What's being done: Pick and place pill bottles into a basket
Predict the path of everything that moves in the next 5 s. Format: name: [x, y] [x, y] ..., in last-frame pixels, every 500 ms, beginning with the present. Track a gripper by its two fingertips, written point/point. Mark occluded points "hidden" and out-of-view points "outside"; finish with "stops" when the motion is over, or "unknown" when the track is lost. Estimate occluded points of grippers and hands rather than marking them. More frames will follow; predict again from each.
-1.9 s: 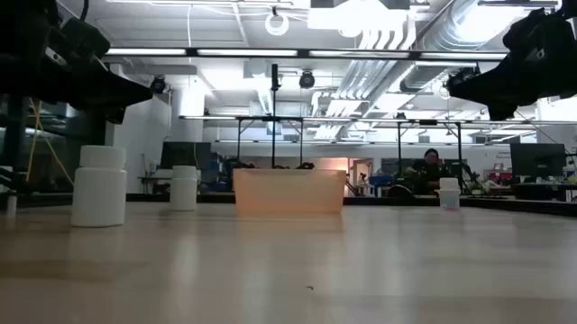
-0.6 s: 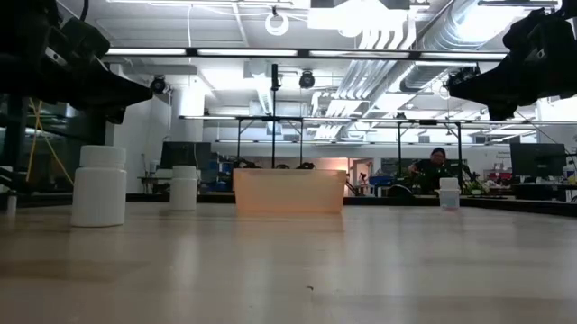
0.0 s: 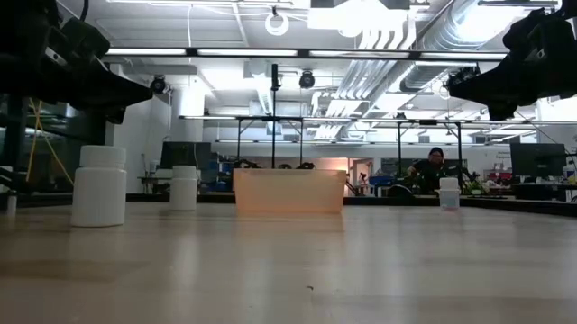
robot's left gripper: [150, 98]/[147, 94] [150, 98]/[147, 95] [150, 98]/[147, 95] [150, 98]/[147, 94] [150, 98]/[147, 94] [150, 98]/[147, 95] [151, 97]/[147, 94] [151, 99]/[148, 96] [157, 93]/[155, 89] [160, 87]/[158, 84] [160, 88]/[158, 84]
robot's right gripper: [450, 93]/[450, 93] [450, 93]/[450, 93] [450, 92]/[450, 93] [450, 93]/[450, 93] [450, 93]/[450, 93] [450, 93]/[450, 93] [450, 91]/[450, 91] [447, 68]/[447, 68] [447, 48]/[448, 58] [438, 48]/[445, 59] [395, 41]/[406, 51]

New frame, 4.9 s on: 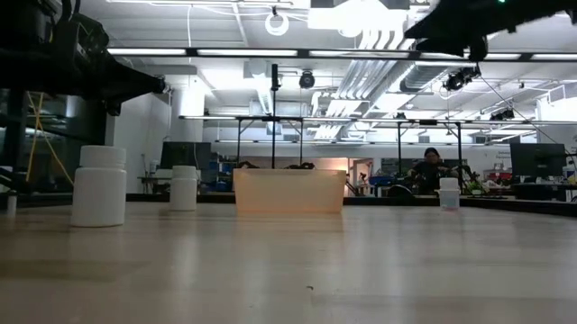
robot's left gripper: [160, 88]/[158, 84] [160, 89]/[158, 85] [160, 87]/[159, 84] [159, 97]/[158, 94] stops
robot's right gripper: [402, 37]/[412, 48] [391, 60]/[407, 66] [418, 112]/[437, 113] [420, 135]/[438, 134] [431, 156]/[447, 153] [438, 169]/[454, 164] [444, 188]/[459, 182] [445, 194]/[459, 187] [447, 193]/[457, 188] [447, 192]/[455, 189] [435, 193]/[443, 192]

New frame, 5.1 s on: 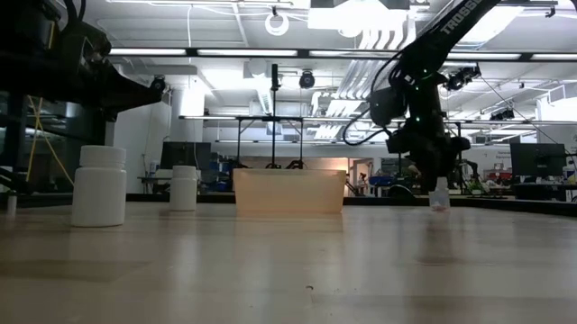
clear pill bottle with white cap: [439, 194] [395, 163] [351, 131] [316, 111] [319, 138] [321, 166] [323, 178] [325, 186] [327, 195] stops
robot's right gripper: [429, 193]/[438, 193] [396, 161]/[404, 165] [326, 118]/[332, 125] [309, 96]/[316, 101] [306, 142]/[311, 145] [318, 166]/[323, 169] [319, 169]/[323, 171] [320, 171]/[325, 173] [320, 165]/[326, 168] [344, 111]/[349, 119] [403, 96]/[402, 102]

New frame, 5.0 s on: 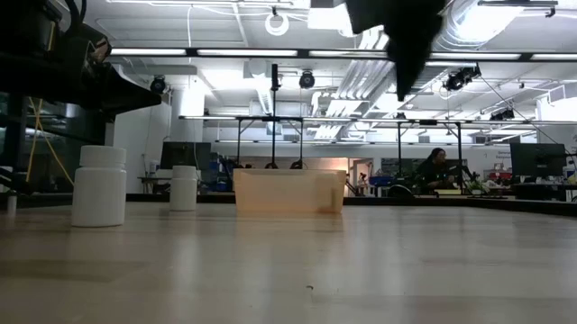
small white pill bottle: hidden hidden hidden hidden hidden hidden hidden [315, 95] [312, 149] [319, 170] [321, 175]
robot's right gripper: [403, 96]/[402, 102] outside outside outside outside outside [462, 140]/[458, 149] [317, 86]/[322, 91] [311, 141]/[317, 142] [318, 164]/[323, 165] [319, 171]/[324, 173]

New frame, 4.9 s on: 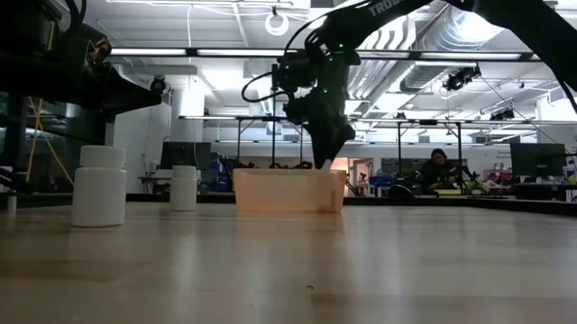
robot's right gripper: [319, 169]/[324, 171] [322, 177]/[327, 179] [320, 174]/[328, 177] [308, 115]/[314, 117] [347, 38]/[344, 45] outside outside outside/[480, 21] outside outside outside

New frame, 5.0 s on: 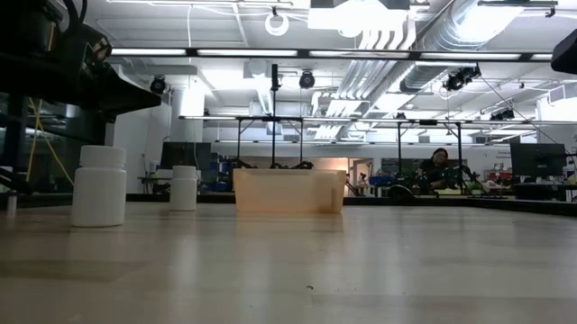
translucent yellow pill bottle: hidden hidden hidden hidden [449, 116] [320, 125] [304, 143] [299, 163] [301, 173] [303, 179] [305, 185]
robot's right gripper: outside outside outside outside [457, 102]/[441, 108] [322, 119]/[318, 119] [284, 124]/[284, 124] [300, 157]/[299, 157] [312, 163]/[311, 164] [301, 159]/[300, 160] [304, 174]/[302, 175]

